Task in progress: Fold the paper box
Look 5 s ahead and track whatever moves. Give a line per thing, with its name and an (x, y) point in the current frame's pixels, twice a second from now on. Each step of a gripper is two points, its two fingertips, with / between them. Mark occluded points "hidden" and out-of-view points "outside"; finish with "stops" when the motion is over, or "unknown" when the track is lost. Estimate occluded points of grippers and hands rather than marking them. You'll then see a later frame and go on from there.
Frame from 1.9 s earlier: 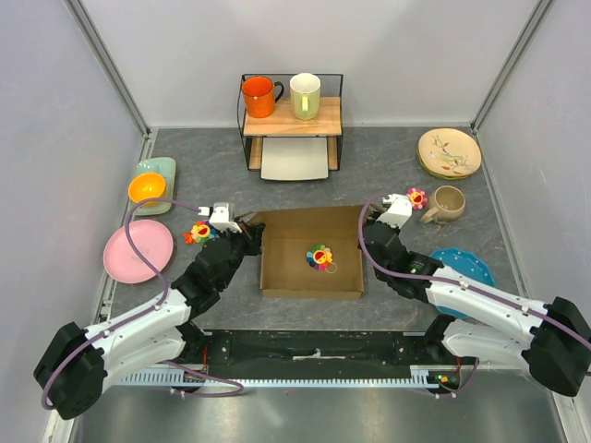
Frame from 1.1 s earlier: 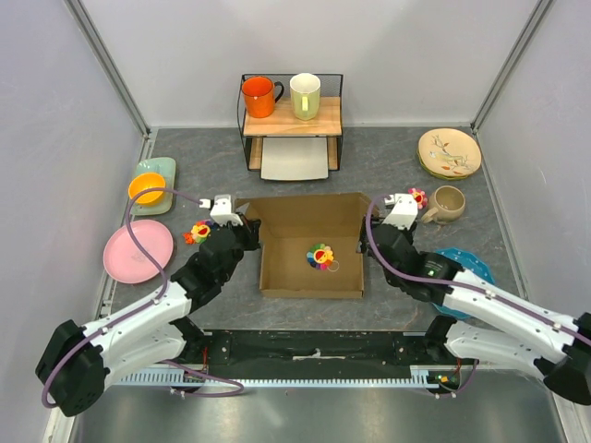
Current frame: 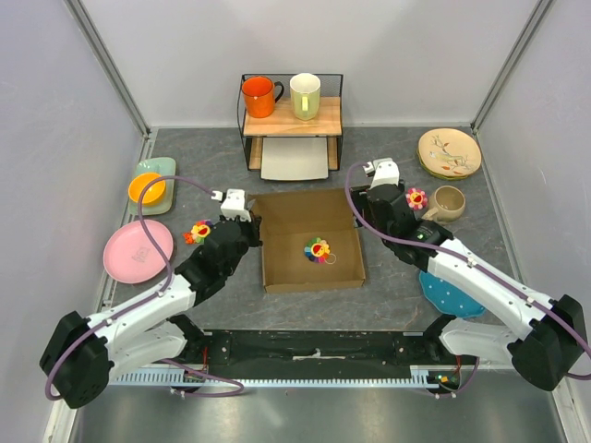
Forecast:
brown cardboard box: (310, 240) (311, 238) (312, 238) (309, 237) (310, 241) (311, 244) (317, 255) (320, 258) (322, 253) (318, 258) (310, 243)
robot's left gripper: (260, 216)/(260, 216) (262, 213)/(262, 213) (257, 210)/(265, 210) (255, 199)/(262, 200) (261, 202)/(261, 202) (261, 212)/(261, 212) (264, 225)/(265, 226) (252, 242)/(256, 243) (225, 236)/(231, 235) (256, 190)/(269, 188) (297, 208)/(306, 210)
robot's right gripper: (358, 206)/(384, 202) (363, 207)/(365, 207) (364, 208)/(364, 208) (362, 210)/(362, 210) (361, 212)/(361, 212) (361, 218)/(361, 218) (368, 228)/(368, 228) (371, 232)/(371, 232) (374, 236)/(374, 236) (369, 240)/(369, 240) (359, 268)/(379, 266)

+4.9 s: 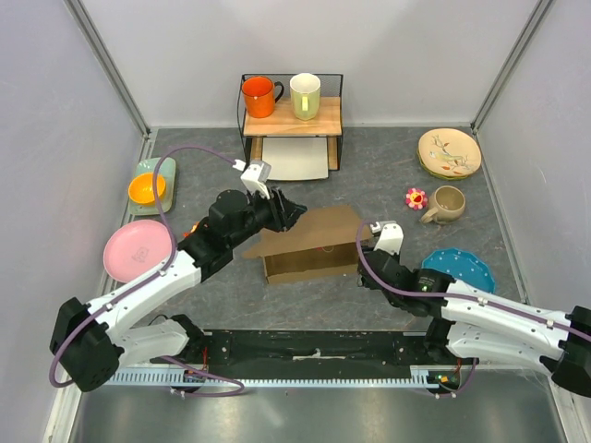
brown cardboard box: (309, 244) (310, 243) (307, 245) (300, 249) (299, 251) (302, 253) (308, 260) stops
robot's left gripper: (296, 204)/(305, 206) (298, 224)/(307, 227) (297, 249)/(304, 251) (273, 247)/(283, 247) (241, 254)/(262, 248) (253, 267)/(270, 263) (260, 274)/(275, 270) (250, 275)/(265, 271) (238, 247)/(261, 238) (267, 252)/(275, 248) (263, 251)/(276, 245)
robot's right gripper: (359, 267)/(376, 266) (365, 241)/(393, 240) (344, 233)/(359, 232) (345, 253)/(366, 252) (343, 252)/(374, 253) (343, 253)/(373, 254) (341, 256)/(371, 256) (348, 266)/(375, 266) (351, 230)/(380, 234) (347, 247)/(361, 248) (347, 248)/(368, 253)

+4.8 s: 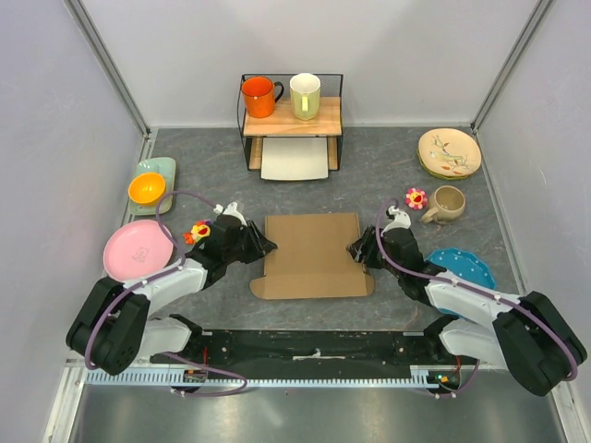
brown cardboard box: (312, 258) (311, 264) (310, 267) (312, 267) (312, 267) (312, 267) (312, 267) (313, 266) (316, 254) (315, 244) (313, 249)
robot's left gripper: (268, 249)/(275, 247) (259, 258)/(275, 252) (266, 258)/(271, 256) (260, 245)/(272, 240) (249, 255)/(249, 255) (251, 274)/(251, 274) (258, 271)/(258, 271) (262, 274)/(262, 274) (264, 265)/(264, 265) (261, 236)/(261, 236) (259, 247)/(259, 247)
robot's right gripper: (348, 249)/(362, 251) (346, 254)/(368, 258) (349, 259)/(359, 261) (346, 248)/(368, 252) (366, 251)/(375, 253) (371, 273)/(371, 273) (366, 276)/(366, 276) (364, 278)/(364, 278) (369, 264)/(369, 264) (371, 244)/(371, 244) (371, 244)/(371, 244)

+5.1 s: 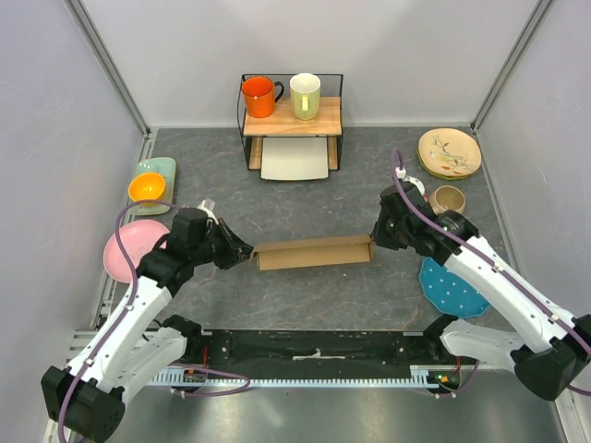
brown cardboard box: (313, 252) (311, 245) (313, 235) (312, 234) (311, 234) (311, 234) (311, 234) (310, 234) stops
robot's left gripper: (258, 251)/(258, 251) (258, 252)/(258, 252) (252, 239)/(256, 235) (246, 211)/(255, 204) (228, 218)/(239, 209) (217, 211)/(238, 193) (231, 213)/(248, 201) (234, 217)/(250, 210) (230, 217)/(251, 217) (230, 216)/(250, 220) (247, 220)/(252, 222)
robot's right gripper: (369, 238)/(369, 238) (366, 226)/(366, 226) (367, 218)/(379, 222) (380, 194)/(395, 201) (383, 187)/(401, 192) (367, 209)/(387, 206) (361, 212)/(379, 209) (363, 213)/(368, 212) (362, 213)/(364, 213) (361, 214)/(363, 214) (358, 215)/(359, 215)

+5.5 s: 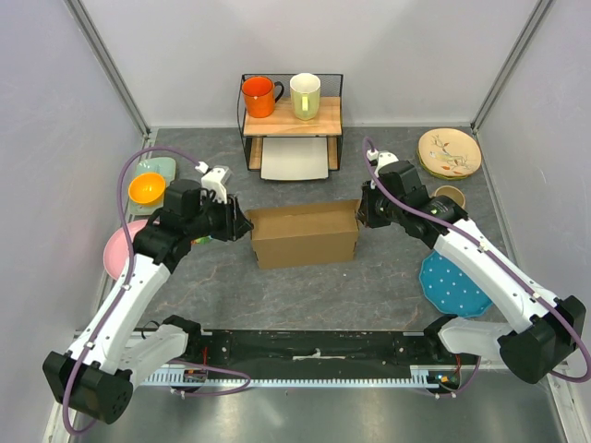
robot's right gripper: (357, 216)/(358, 215) (356, 216)/(357, 216) (356, 216)/(357, 216) (356, 216)/(357, 215) (356, 216)/(356, 216) (354, 217)/(354, 217) (349, 218)/(349, 218) (351, 220)/(351, 220) (352, 221)/(352, 221) (351, 227)/(363, 226) (354, 212)/(364, 211)

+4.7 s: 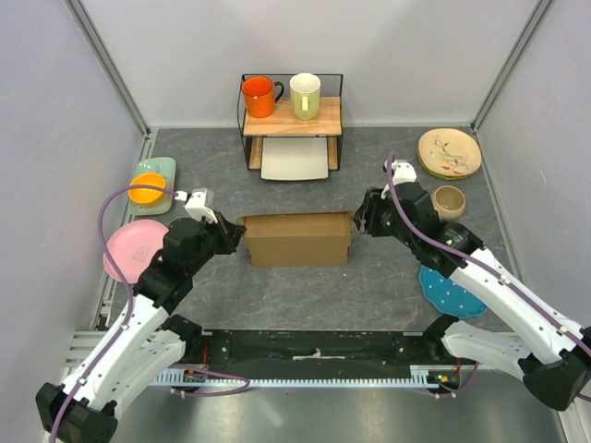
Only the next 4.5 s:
robot's left gripper: (244, 228)/(244, 228) (244, 228)/(244, 228) (245, 227)/(245, 227) (238, 230)/(245, 230) (237, 222)/(244, 222) (242, 223)/(244, 223) (246, 229)/(246, 229) (247, 228)/(247, 228) (238, 232)/(245, 232) (230, 211)/(235, 211)
robot's right gripper: (353, 215)/(367, 215) (354, 213)/(363, 213) (354, 212)/(354, 212) (355, 220)/(355, 220) (355, 220)/(355, 220) (354, 220)/(354, 220) (355, 224)/(356, 224) (351, 193)/(353, 193) (344, 220)/(345, 220) (344, 219)/(344, 219)

